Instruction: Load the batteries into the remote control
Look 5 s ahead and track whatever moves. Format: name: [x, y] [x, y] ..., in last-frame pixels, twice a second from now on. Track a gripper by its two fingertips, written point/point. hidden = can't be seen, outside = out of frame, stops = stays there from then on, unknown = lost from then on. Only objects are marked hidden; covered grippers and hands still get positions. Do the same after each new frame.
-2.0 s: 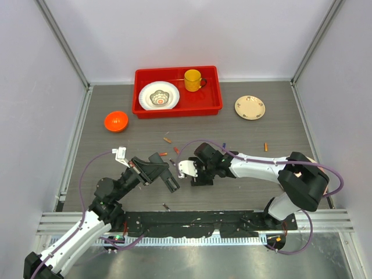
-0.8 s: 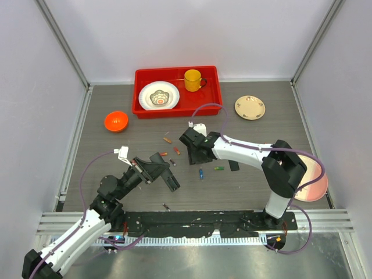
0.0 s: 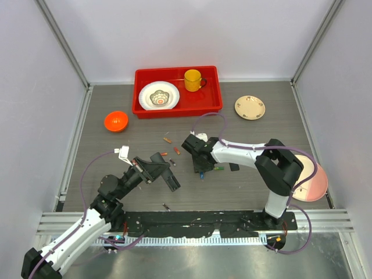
black remote control: [165, 172] [166, 172] [173, 166] [177, 160] stops
blue battery: [201, 173] [202, 174] [197, 166] [191, 170] hidden hidden hidden hidden hidden hidden hidden
robot's left gripper: [168, 163]/[169, 163] [169, 163]/[169, 163] [175, 157]/[175, 157] [182, 151]/[182, 151] stops
robot's right gripper: [199, 172]/[204, 171] [201, 171]/[202, 171] [196, 160]/[196, 159] [189, 165]/[190, 165] [184, 162]/[184, 161] [184, 164]/[185, 163] [184, 166]/[184, 166] [182, 168]/[184, 167] [181, 168]/[185, 166] [178, 170]/[186, 165] [178, 169]/[188, 163]

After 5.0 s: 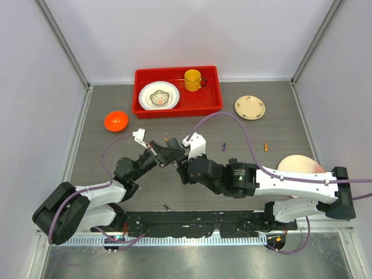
black remote control: [180, 158] [179, 157] [179, 155] [179, 154] [179, 153] [179, 153] [179, 153] [178, 153] [178, 152] [177, 157] [173, 166]
blue battery: hidden hidden [185, 169] [185, 168] [185, 168] [185, 168] [185, 168] [185, 167] [185, 166] [182, 170] [178, 179]
robot's left gripper: [184, 149]/[184, 149] [184, 149]/[184, 149] [183, 147]/[183, 147] [183, 145]/[183, 145] [183, 145]/[183, 145] [183, 145]/[183, 145] [183, 145]/[183, 145] [182, 144]/[182, 144] [182, 142]/[181, 143] [180, 148]/[180, 148] [176, 157]/[175, 157]
robot's right gripper: [178, 169]/[189, 163] [187, 157]/[202, 152] [186, 157]/[196, 155] [182, 161]/[189, 160] [181, 163]/[187, 163] [181, 163]/[185, 163] [181, 163]/[184, 163] [181, 164]/[184, 164] [180, 161]/[188, 161] [205, 136]/[218, 136] [216, 162]/[230, 160]

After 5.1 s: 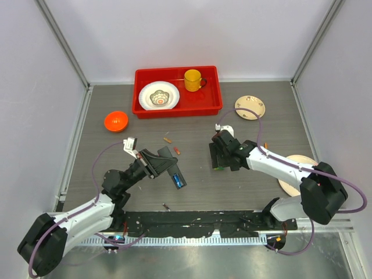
green battery: [219, 168] [219, 168] hidden hidden hidden hidden hidden [208, 159] [208, 159] [208, 159] hidden
robot's right gripper: [215, 164]/[229, 161] [213, 167]/[227, 165] [213, 169]/[226, 166] [214, 168]/[223, 166] [209, 158]/[218, 161] [207, 155]/[215, 160] [202, 153]/[215, 158] [203, 154]/[210, 150] [205, 160]/[211, 156] [208, 163]/[213, 160] [211, 162]/[211, 162]

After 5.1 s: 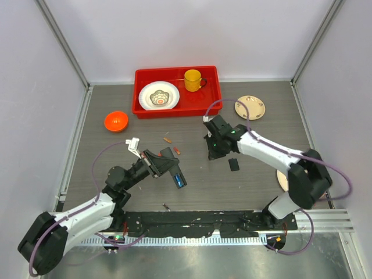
black remote control: [173, 168] [179, 160] [179, 160] [179, 160] [179, 161] [179, 162] [179, 162] [179, 162] [180, 162] [181, 164] [183, 165]
blue battery: [178, 181] [184, 174] [185, 173] [185, 173] [184, 173] [184, 174] [185, 174] [185, 174] [185, 175] [186, 176] [188, 178]
green battery: hidden [195, 167] [191, 170] [188, 172] [187, 172] [187, 173] [188, 173] [188, 173] [189, 174] [190, 175] [191, 176]
robot's left gripper: [178, 159]/[178, 159] [183, 151]/[183, 152] [185, 151]/[185, 151] [184, 151]/[184, 151] [183, 152]/[183, 153] [183, 153]/[183, 153] [183, 153]/[183, 153] [183, 153]/[183, 153] [184, 153]/[184, 153] [185, 155]/[185, 154] [187, 158]/[187, 157]
robot's right gripper: [211, 158]/[211, 158] [198, 170]/[198, 170] [195, 177]/[195, 177] [192, 178]/[193, 178] [191, 177]/[191, 176] [191, 176]/[191, 175] [190, 176]/[193, 174] [190, 175]/[195, 173] [189, 173]/[195, 170] [187, 167]/[193, 164] [196, 169]/[208, 163]

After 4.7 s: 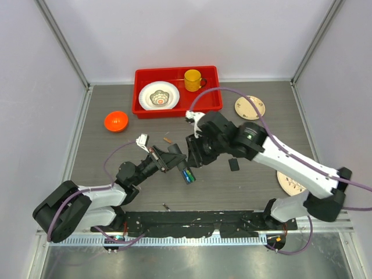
robot's left gripper: [185, 155]/[185, 155] [189, 157]/[189, 157] [191, 157]/[191, 156] [191, 157]/[190, 156] [191, 157]/[190, 156] [190, 157]/[190, 156] [189, 156]/[189, 156] [189, 157]/[189, 156] [189, 156]/[189, 156] [190, 157]/[190, 157] [192, 162]/[192, 162]
robot's right gripper: [189, 164]/[195, 161] [195, 166]/[207, 160] [193, 175]/[200, 172] [191, 177]/[195, 175] [191, 178]/[194, 177] [190, 178]/[192, 178] [189, 177]/[190, 177] [188, 177]/[189, 177] [187, 177]/[188, 177] [187, 173]/[188, 173] [186, 169]/[189, 169]

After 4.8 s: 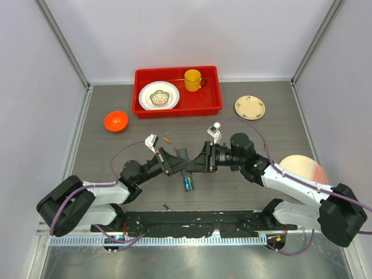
black remote control: [185, 170] [185, 167] [183, 164] [183, 164] [183, 164] [182, 164] [178, 168] [178, 171] [179, 171] [179, 171] [181, 166]
robot's left gripper: [192, 162]/[192, 161] [192, 160]/[192, 160] [188, 155]/[188, 155] [188, 155]/[188, 155] [188, 155]/[188, 155] [186, 154]/[186, 154] [183, 160]/[183, 160] stops
robot's right gripper: [186, 168]/[189, 169] [186, 171]/[190, 172] [186, 173]/[189, 173] [184, 177]/[185, 177] [182, 175]/[186, 176] [205, 148]/[217, 147] [224, 166]/[239, 164] [226, 166]/[241, 164] [226, 165]/[236, 165] stops

